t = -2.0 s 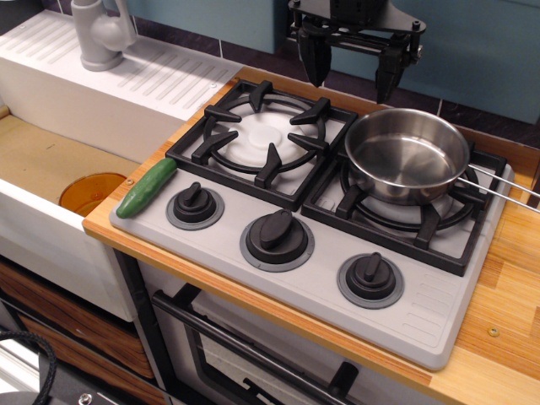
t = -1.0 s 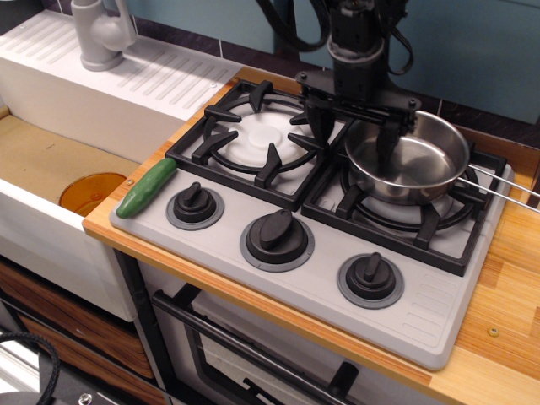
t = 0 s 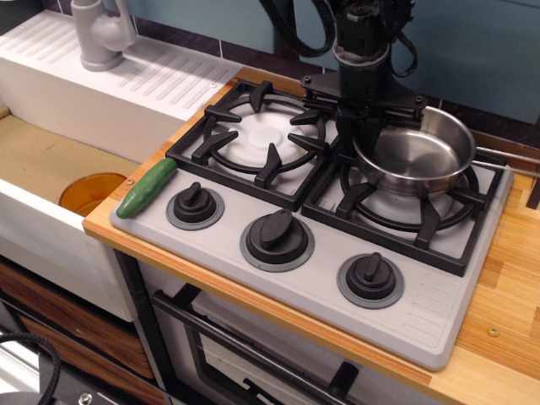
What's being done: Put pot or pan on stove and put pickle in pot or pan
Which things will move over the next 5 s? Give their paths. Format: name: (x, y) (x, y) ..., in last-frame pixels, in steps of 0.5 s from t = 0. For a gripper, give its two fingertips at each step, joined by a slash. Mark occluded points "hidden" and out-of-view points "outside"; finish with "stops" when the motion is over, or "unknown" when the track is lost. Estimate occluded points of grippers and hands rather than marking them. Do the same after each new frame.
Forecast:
steel saucepan: (416, 151) (428, 147) (431, 111) (341, 69) (299, 70) (265, 88) (262, 105) stops
black robot gripper: (350, 153)/(365, 156) (359, 136)/(376, 138) (362, 96)/(381, 96) (289, 56)/(300, 58) (246, 61)/(258, 63) (213, 80)/(226, 84) (210, 90)/(232, 99) (215, 67)/(261, 80) (221, 35)/(267, 49) (213, 33)/(260, 49) (121, 17)/(173, 46)

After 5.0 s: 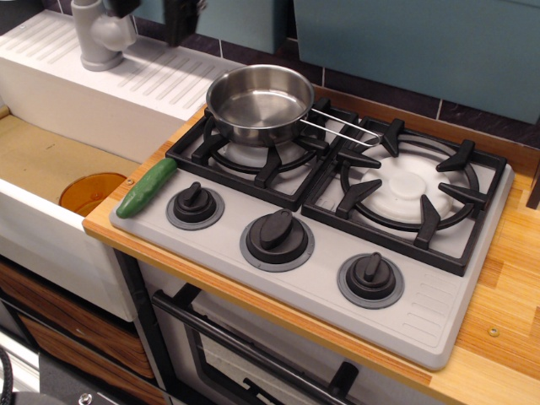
green pickle: (147, 187) (147, 187) (147, 187) (147, 187) (147, 187) (147, 189) (146, 197) (129, 143) (160, 72) (214, 57) (240, 81)
black robot gripper: (121, 17)/(173, 46) (117, 69)/(171, 99) (113, 127)/(169, 155) (113, 151)/(166, 176) (114, 175)/(164, 197) (126, 184)/(163, 201) (134, 194)/(156, 204) (119, 139)/(142, 148) (146, 68)/(173, 76) (199, 50)/(228, 58) (203, 52)/(243, 60)

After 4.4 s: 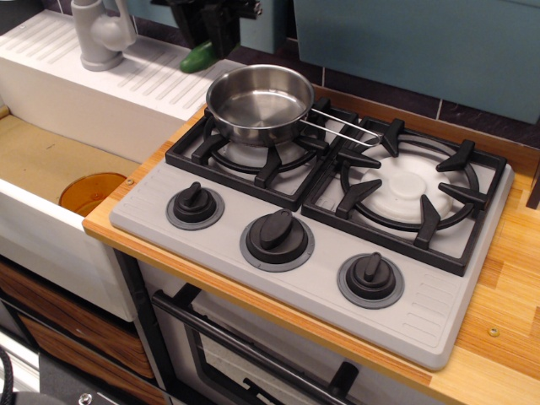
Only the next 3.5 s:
green pickle: (209, 52) (235, 76) (260, 99) (266, 108) (258, 108) stops
black robot gripper: (198, 50)/(224, 57) (202, 52)/(240, 60) (207, 54)/(256, 62) (201, 44)/(256, 54) (189, 26)/(246, 38) (179, 11)/(237, 25) stops

